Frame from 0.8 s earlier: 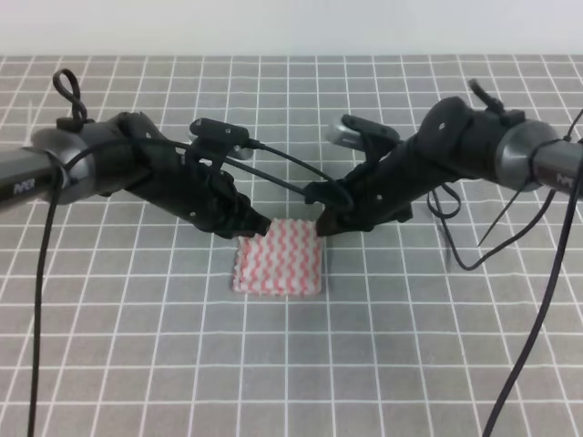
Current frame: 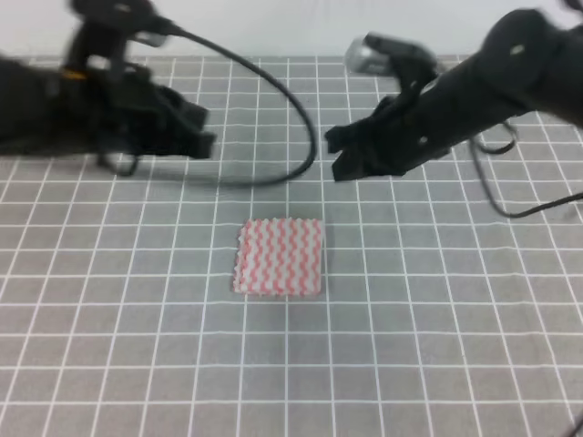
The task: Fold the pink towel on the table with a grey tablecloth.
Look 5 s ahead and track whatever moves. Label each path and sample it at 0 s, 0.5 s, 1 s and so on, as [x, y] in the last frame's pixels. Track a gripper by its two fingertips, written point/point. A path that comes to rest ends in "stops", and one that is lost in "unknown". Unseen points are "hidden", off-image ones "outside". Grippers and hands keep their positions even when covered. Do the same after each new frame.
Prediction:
left gripper: [211, 147]/[206, 115] [150, 227]/[143, 202] [90, 306]/[80, 288] [48, 377]/[37, 366] [80, 415]/[70, 404] [80, 415]/[70, 404] [80, 415]/[70, 404] [80, 415]/[70, 404] [54, 408]/[46, 397] [28, 401]/[21, 390] [7, 395]/[2, 384]

